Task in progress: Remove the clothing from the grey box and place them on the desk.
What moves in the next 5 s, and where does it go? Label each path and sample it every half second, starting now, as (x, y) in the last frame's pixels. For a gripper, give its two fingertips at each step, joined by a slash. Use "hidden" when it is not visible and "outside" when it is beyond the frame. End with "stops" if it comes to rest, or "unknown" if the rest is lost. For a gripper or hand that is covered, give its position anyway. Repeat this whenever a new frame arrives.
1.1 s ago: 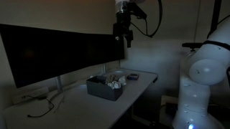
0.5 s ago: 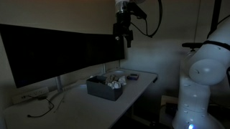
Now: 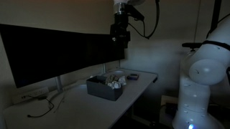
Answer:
white garment: (117, 84) (117, 84) (117, 84) (117, 84) (117, 84) (117, 84) (118, 84) (119, 84) (121, 83) (122, 82) (118, 78)
grey box: (105, 88) (105, 88) (105, 88) (105, 88) (105, 88) (105, 88) (105, 88) (106, 88) (107, 88) (109, 87) (109, 88)
gripper: (126, 48)/(116, 46) (114, 53)/(104, 51) (113, 57)/(104, 57) (113, 61)/(105, 62) (116, 63)/(107, 64) (116, 68)/(108, 70) (117, 78)/(111, 82) (119, 85)/(115, 89) (120, 85)/(119, 87) (122, 83)/(120, 85) (116, 76)/(114, 77)

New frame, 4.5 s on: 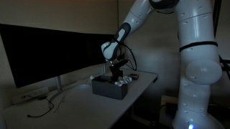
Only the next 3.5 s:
white garment: (122, 82) (118, 78) (113, 72) (108, 61) (101, 57) (87, 59) (82, 67) (100, 109)
beige garment: (113, 83) (109, 78) (103, 71) (96, 60) (86, 56) (68, 61) (61, 70) (68, 108)
gripper: (122, 83)/(120, 84) (115, 76)/(114, 77) (108, 63)/(106, 64) (104, 47)/(101, 47) (96, 41)/(94, 42) (78, 40)/(75, 40) (75, 47)/(70, 48) (78, 50)/(66, 52)

